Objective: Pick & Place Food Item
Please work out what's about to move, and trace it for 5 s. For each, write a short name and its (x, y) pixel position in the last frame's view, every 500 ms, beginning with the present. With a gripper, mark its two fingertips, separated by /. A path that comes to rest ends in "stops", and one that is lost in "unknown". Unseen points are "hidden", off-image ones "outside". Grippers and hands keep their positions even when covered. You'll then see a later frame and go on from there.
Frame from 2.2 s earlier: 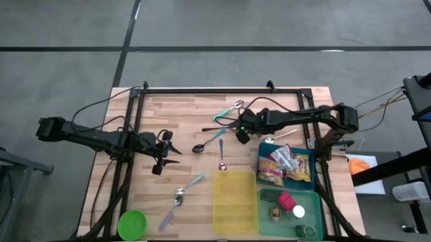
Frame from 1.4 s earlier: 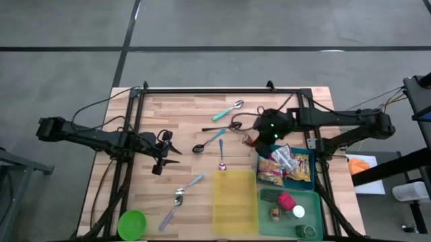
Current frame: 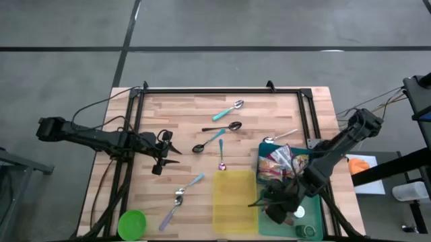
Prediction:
orange snack packet: (283, 214) (281, 217) (278, 219) stops
robot's right gripper: (273, 215)/(273, 215) (272, 217)/(272, 217) (271, 217)/(272, 216) (270, 219)/(275, 214) (268, 218)/(273, 213) (261, 192)/(264, 186) (254, 150)/(259, 142) (243, 126)/(246, 118) (237, 114)/(238, 106) (233, 112)/(234, 105) (228, 112)/(229, 106)

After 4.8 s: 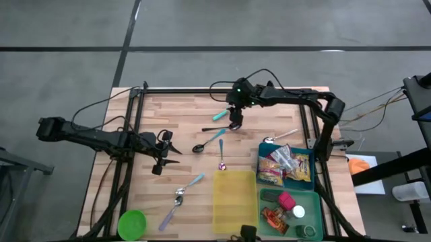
robot's right gripper: (226, 110)/(228, 103) (228, 113)/(228, 107) (231, 111)/(231, 105) (233, 114)/(233, 108) (228, 114)/(232, 109) (224, 114)/(228, 109) (228, 112)/(234, 109) (226, 108)/(232, 105) (225, 109)/(231, 106) (224, 110)/(230, 108) (227, 115)/(233, 112)

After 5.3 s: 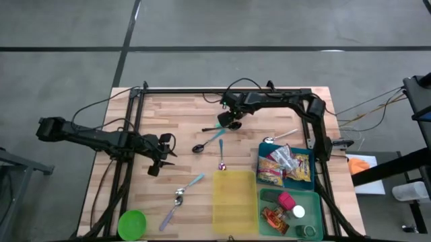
robot's right gripper: (228, 121)/(234, 118) (229, 122)/(235, 119) (233, 118)/(236, 112) (237, 122)/(238, 116) (237, 123)/(238, 116) (237, 132)/(238, 126) (234, 127)/(235, 120) stops

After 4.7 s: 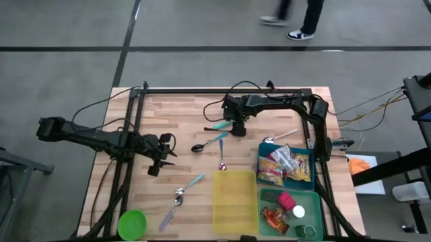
mint-handled spoon: (230, 120) (230, 121) (230, 122) (230, 121) (230, 121) (229, 120) (224, 131) (226, 153) (230, 177) (233, 179) (235, 181)
robot's right gripper: (235, 124)/(235, 118) (234, 125)/(235, 118) (234, 125)/(235, 121) (234, 124)/(234, 124) (234, 125)/(234, 124) (233, 123)/(233, 123) (228, 134)/(229, 133) (231, 165)/(231, 164) (238, 181)/(239, 180) (242, 184)/(242, 184) (243, 184)/(243, 183)

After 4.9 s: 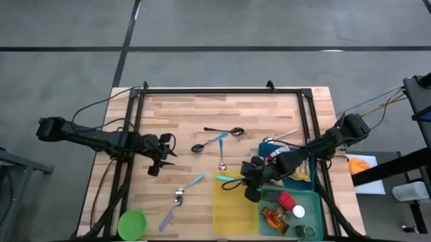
mint-handled spoon: (235, 181) (234, 184) (234, 191) stops
robot's right gripper: (242, 184)/(242, 183) (242, 184)/(243, 181) (238, 184)/(239, 179) (234, 157)/(236, 152) (238, 139)/(242, 136) (237, 135)/(241, 132) (242, 132)/(245, 131) (241, 132)/(245, 132) (238, 132)/(241, 133) stops

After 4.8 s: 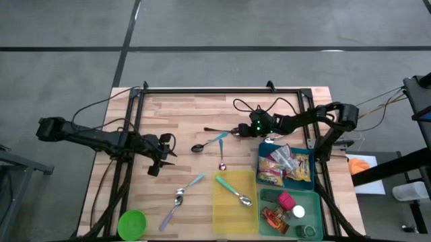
black spoon: (226, 131) (224, 131) (222, 129) (217, 131) (222, 153) (236, 183) (240, 194) (238, 196) stops
robot's right gripper: (239, 133)/(241, 133) (239, 133)/(240, 133) (235, 128)/(235, 128) (232, 128)/(233, 128) (230, 139)/(230, 139) (245, 165)/(245, 165) (243, 177)/(243, 176) (238, 179)/(238, 179) stops

